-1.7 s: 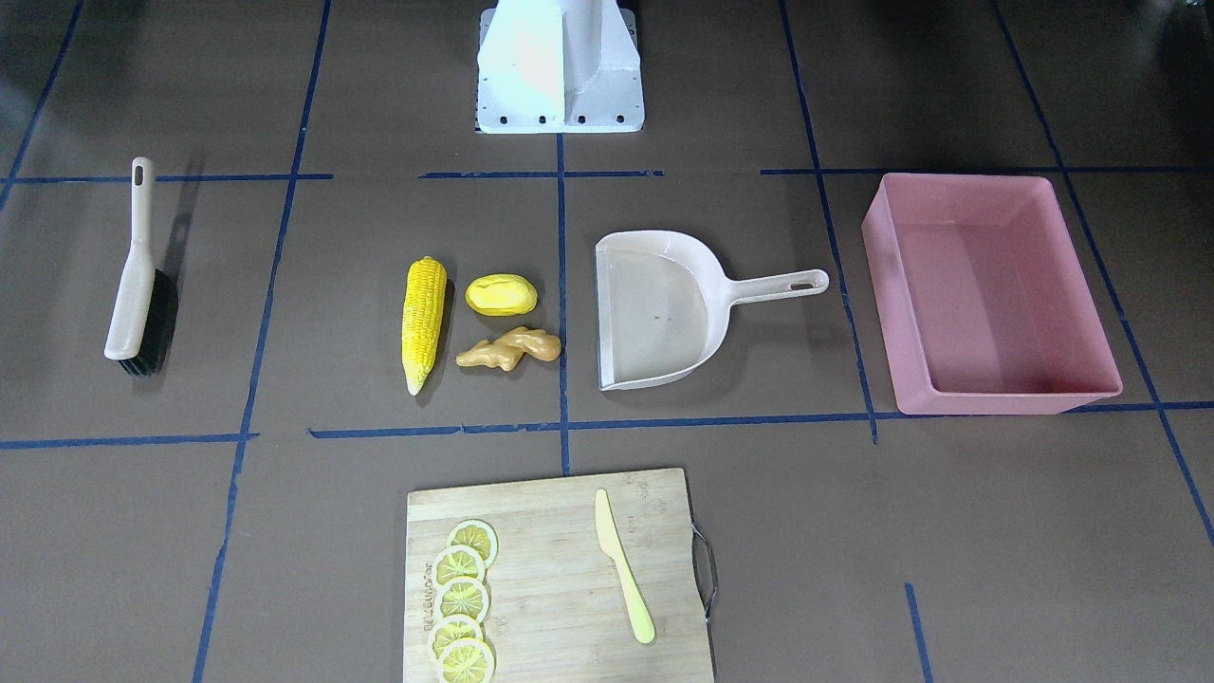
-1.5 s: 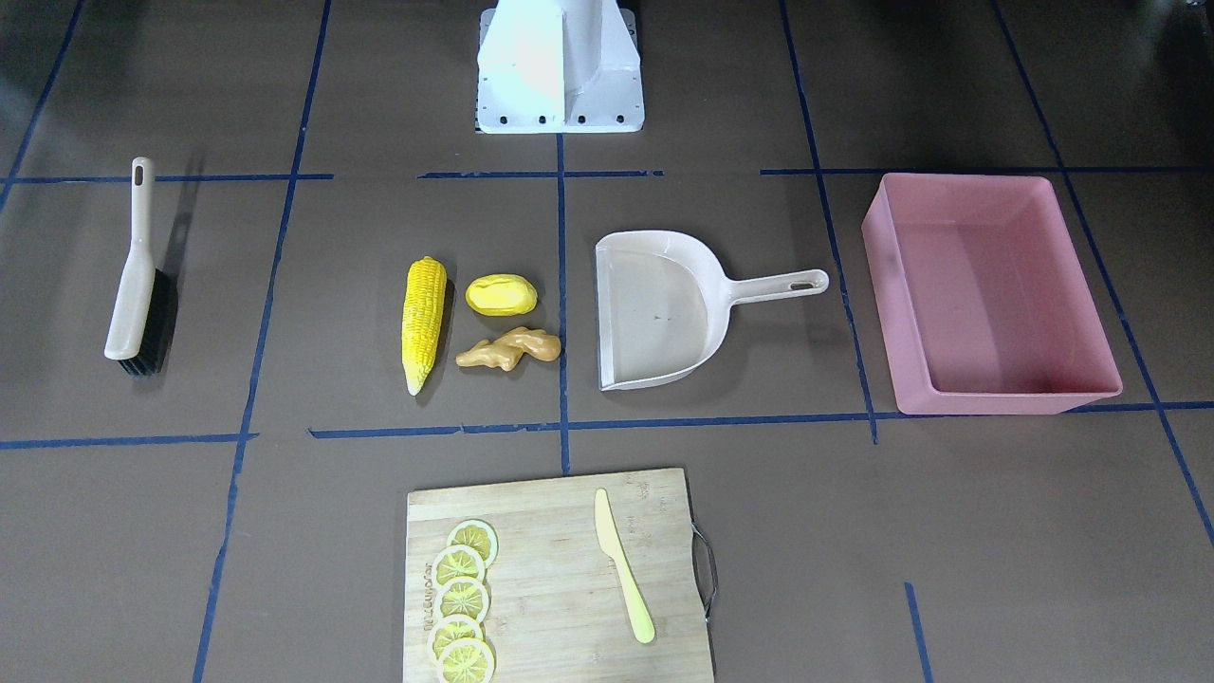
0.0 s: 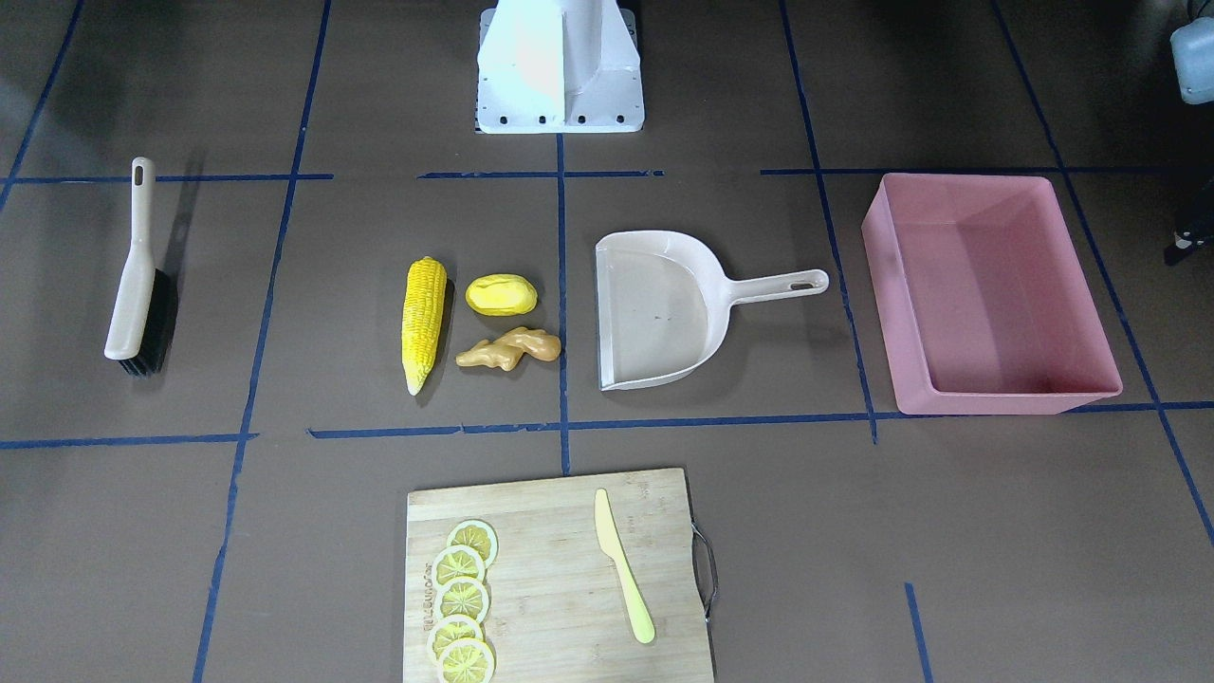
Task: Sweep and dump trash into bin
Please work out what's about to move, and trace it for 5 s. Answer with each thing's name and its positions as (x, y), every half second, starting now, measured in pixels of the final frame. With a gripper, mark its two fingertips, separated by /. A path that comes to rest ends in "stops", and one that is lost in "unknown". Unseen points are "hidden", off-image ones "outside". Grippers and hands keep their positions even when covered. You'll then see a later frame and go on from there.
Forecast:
white hand brush with black bristles: (139, 283) (139, 283) (139, 283) (139, 283) (139, 283) (137, 282) (131, 278) (127, 266) (126, 253) (130, 249) (138, 249)
robot's left gripper: outside/(1168, 259) outside/(1147, 265) (1202, 299)/(1119, 270) (1190, 301)/(1108, 270) (1189, 301)/(1107, 271) (1189, 301)/(1108, 271) (1187, 301)/(1106, 271) (1137, 299)/(1057, 261) (1052, 262)/(978, 212) (916, 258)/(858, 205) (857, 263)/(817, 209)
robot's right gripper: outside (2, 227)/outside (119, 228)/(52, 227) (171, 231)/(107, 228) (186, 228)/(124, 226) (182, 232)/(132, 230) (171, 231)/(153, 230) (171, 211)/(153, 211) (171, 195)/(152, 195) (177, 189)/(159, 189) (185, 190)/(166, 191)

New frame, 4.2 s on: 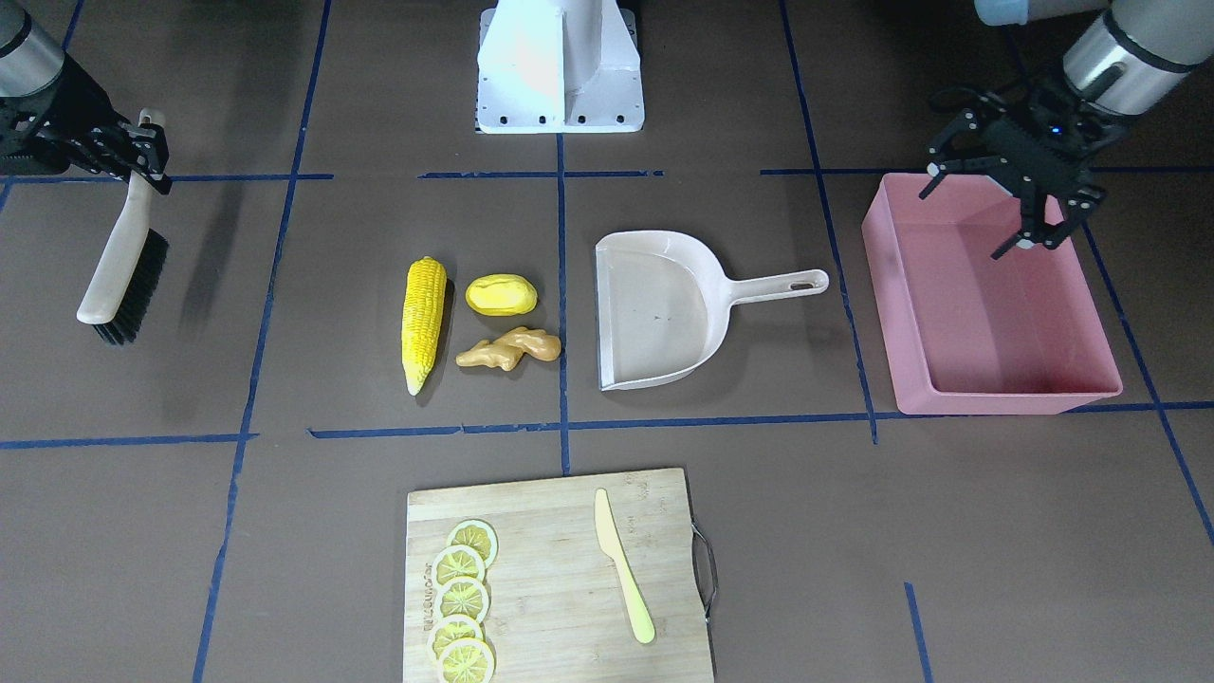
white hand brush with black bristles: (125, 249) (133, 249) (144, 249) (163, 249) (175, 249) (186, 249) (207, 245) (212, 245) (214, 245) (225, 244) (236, 243)
robot's left gripper: (997, 254)/(930, 200) (891, 263)/(837, 212) (840, 267)/(807, 212) (792, 277)/(769, 221) (779, 289)/(761, 231) (774, 309)/(758, 251) (778, 322)/(763, 264) (774, 321)/(760, 264) (779, 327)/(767, 279) (786, 323)/(780, 303) (786, 317)/(781, 297)
robot's right gripper: (173, 192)/(155, 192) (179, 189)/(161, 189) (193, 189)/(174, 190) (209, 186)/(190, 187) (214, 187)/(195, 188) (227, 188)/(209, 189) (250, 182)/(230, 182) (252, 182)/(232, 182) (253, 182)/(233, 182) (253, 182)/(233, 182) (268, 182)/(248, 182)

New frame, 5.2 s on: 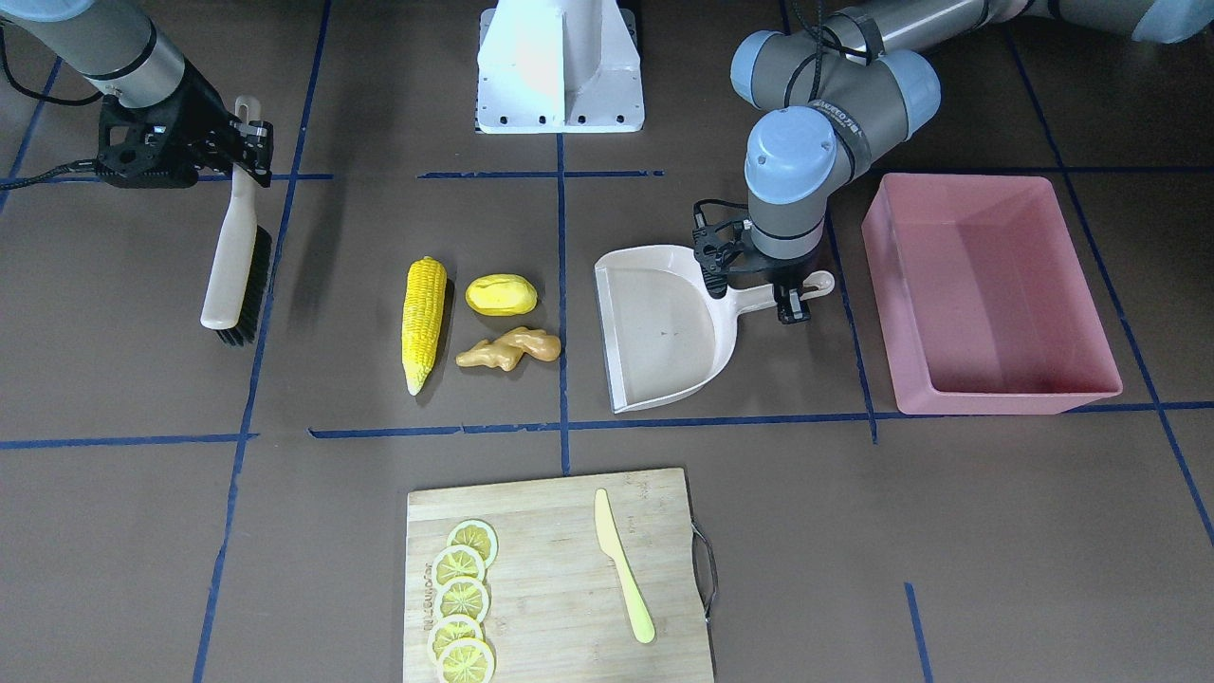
white hand brush with black bristles: (239, 243) (270, 254) (302, 265) (337, 287) (375, 297) (414, 298) (454, 300) (499, 304) (535, 305) (560, 301) (585, 296)
white dustpan: (679, 323) (669, 318) (659, 314) (654, 312) (652, 311) (650, 310) stops
yellow corn cob: (423, 323) (423, 323) (423, 323) (423, 323) (438, 322) (462, 320) (486, 319) (528, 315) (563, 311) (588, 307) (612, 304)
yellow oval potato: (501, 294) (501, 294) (501, 294) (501, 294) (509, 294) (522, 293) (535, 292) (574, 278) (605, 269) (620, 268) (635, 268)
ginger root: (510, 349) (510, 349) (510, 349) (510, 349) (518, 349) (529, 348) (541, 347) (568, 350) (598, 347) (626, 338) (655, 329)
robot's left gripper: (785, 315)/(780, 295) (775, 312)/(769, 292) (765, 307)/(759, 287) (760, 304)/(755, 284) (760, 304)/(755, 284) (760, 303)/(754, 283) (756, 301)/(750, 282) (752, 300)/(746, 280) stops
robot's right gripper: (273, 183)/(253, 183) (290, 192)/(270, 192) (326, 207)/(307, 207) (363, 226)/(343, 225) (389, 245)/(369, 245) (423, 244)/(404, 244) (463, 244)/(445, 244) (517, 244)/(498, 245) (543, 250)/(525, 251) (576, 240)/(557, 242) (594, 236)/(575, 237)

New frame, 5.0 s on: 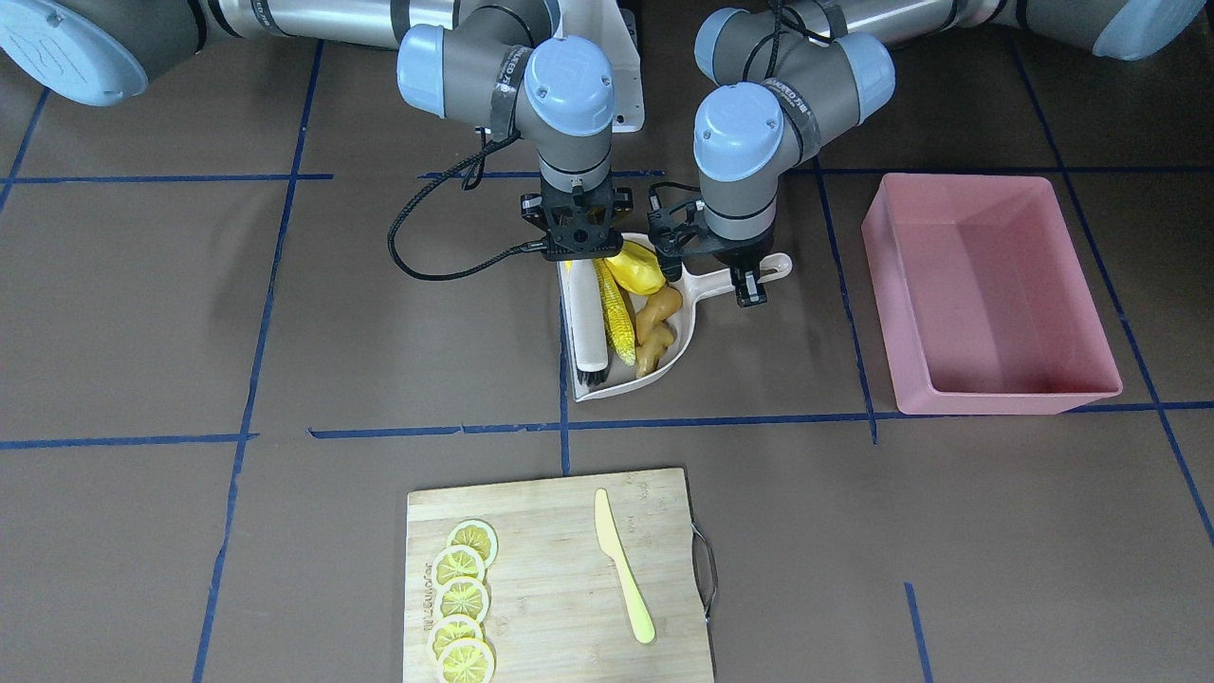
white hand brush with black bristles: (586, 296) (581, 300) (575, 304) (562, 308) (520, 308) (477, 309) (457, 306) (445, 301) (408, 291) (371, 280) (327, 275)
white dustpan: (641, 309) (640, 309) (640, 308) (637, 306) (627, 297) (617, 289) (611, 281) (607, 273) (609, 270) (612, 267) (647, 250)
yellow corn cob: (613, 304) (609, 301) (605, 299) (599, 296) (588, 288) (576, 279) (570, 272) (565, 265) (568, 260) (571, 255) (606, 238)
yellow oval potato: (635, 268) (634, 267) (633, 266) (630, 264) (621, 255) (612, 246) (606, 238) (601, 231) (604, 223) (607, 215) (640, 194)
ginger root: (656, 328) (654, 328) (651, 328) (647, 326) (640, 317) (632, 308) (627, 302) (622, 298) (629, 293) (636, 289) (675, 270)
robot's left gripper: (745, 300)/(739, 280) (745, 301)/(739, 282) (738, 309)/(733, 289) (737, 306)/(732, 287) (725, 293)/(720, 274) (715, 284)/(710, 263) (705, 278)/(701, 257) (702, 274)/(698, 253) (707, 278)/(703, 256) (718, 271)/(713, 248) (744, 229)/(734, 206)
robot's right gripper: (594, 236)/(576, 237) (593, 236)/(574, 238) (587, 242)/(567, 243) (581, 239)/(561, 240) (545, 237)/(524, 238) (510, 245)/(489, 246) (475, 241)/(455, 242) (471, 241)/(450, 241) (459, 234)/(438, 234) (412, 215)/(391, 215) (368, 214)/(347, 214)

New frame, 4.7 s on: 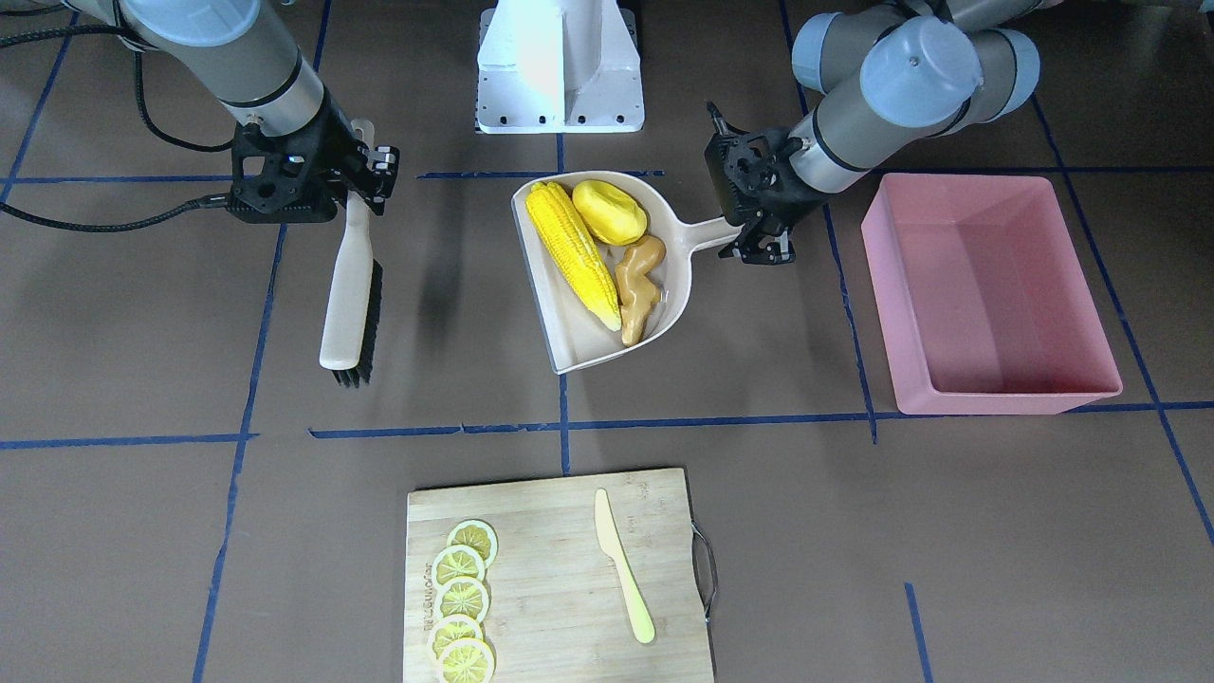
white hand brush with black bristles: (353, 275) (303, 274) (251, 272) (156, 257) (126, 257) (100, 257) (74, 258) stops
white dustpan: (613, 266) (680, 235) (747, 207) (817, 210) (910, 221) (1004, 232) (1099, 243) (1135, 249) (1162, 254) (1158, 253) (1136, 246)
yellow corn cob: (573, 252) (636, 225) (699, 199) (769, 203) (860, 213) (952, 224) (1044, 236) (1073, 249) (1093, 263) (1052, 300) (993, 343)
yellow oval potato: (609, 211) (669, 179) (730, 150) (800, 155) (890, 167) (982, 179) (1074, 192) (1108, 199) (1133, 206) (1107, 210) (1053, 215)
ginger root: (639, 286) (708, 255) (777, 226) (845, 231) (937, 242) (1030, 254) (1123, 266) (1161, 270) (1190, 272) (1145, 272) (1065, 277)
robot's left gripper: (724, 254)/(717, 231) (773, 196)/(761, 173) (863, 176)/(849, 153) (934, 185)/(919, 162) (1028, 187)/(1013, 164) (1144, 204)/(1127, 181) outside/(1209, 200) outside outside outside outside
robot's right gripper: (385, 211)/(364, 211) (352, 216)/(330, 215) (287, 214)/(266, 214) (189, 197)/(167, 198) (140, 192)/(118, 193) (110, 199)/(88, 199) stops

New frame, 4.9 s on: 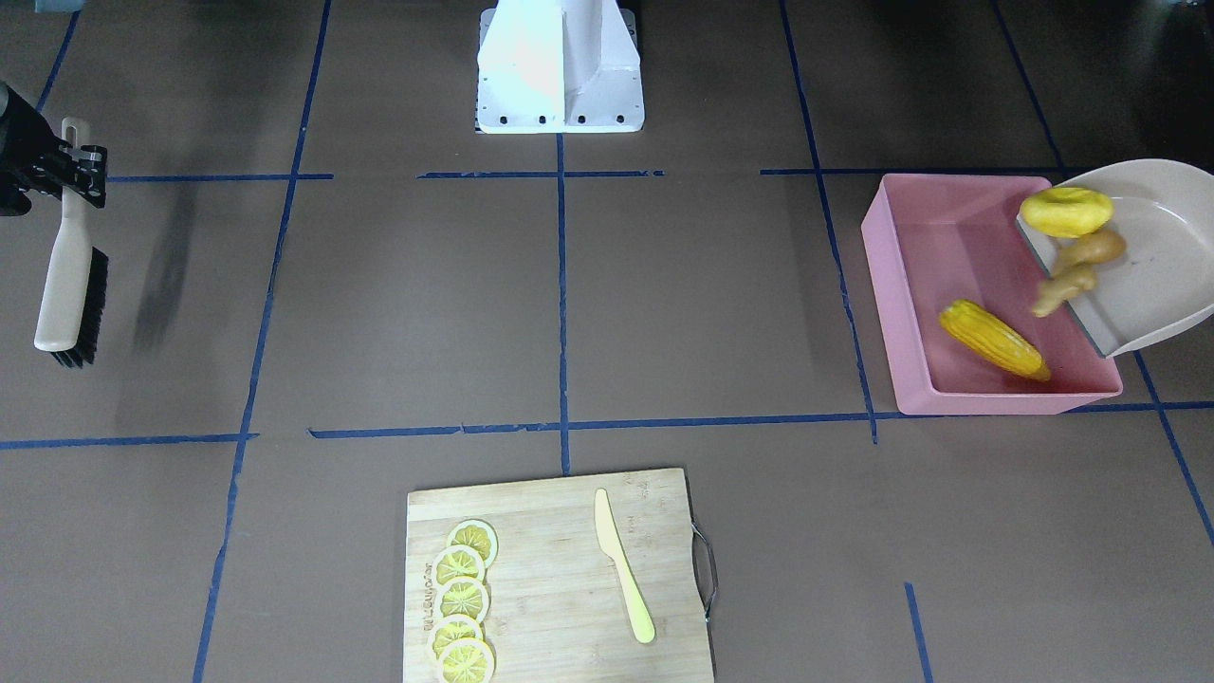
white hand brush with black bristles: (70, 262) (70, 265) (69, 269) (70, 273) (81, 282) (91, 290) (114, 288) (138, 285) (153, 283) stops
white dustpan: (1142, 249) (1115, 238) (1089, 227) (1051, 217) (968, 214) (886, 211) (834, 210) (783, 209) (746, 210) (726, 239) (706, 270)
yellow corn cob: (994, 340) (992, 353) (990, 367) (988, 378) stops
yellow oval potato: (1066, 211) (1012, 230) (957, 250) (914, 266) hidden hidden hidden (914, 266) stops
ginger root: (1077, 271) (1027, 296) (977, 320) (937, 340) stops
robot's left gripper: outside outside outside (1195, 186)/(1177, 164) (1109, 182)/(1091, 159) (1001, 182)/(986, 160) (934, 182)/(922, 160) (889, 184)/(878, 163) (854, 189)/(846, 168) (789, 204)/(784, 183) (769, 260)/(764, 239)
robot's right gripper: (108, 203)/(86, 203) (108, 203)/(86, 204) (105, 204)/(83, 204) (110, 216)/(89, 217) (127, 235)/(108, 234) (136, 235)/(118, 233) (153, 230)/(135, 229) (165, 229)/(128, 227) (176, 226)/(110, 223) (163, 226)/(96, 225) (147, 228)/(79, 227)

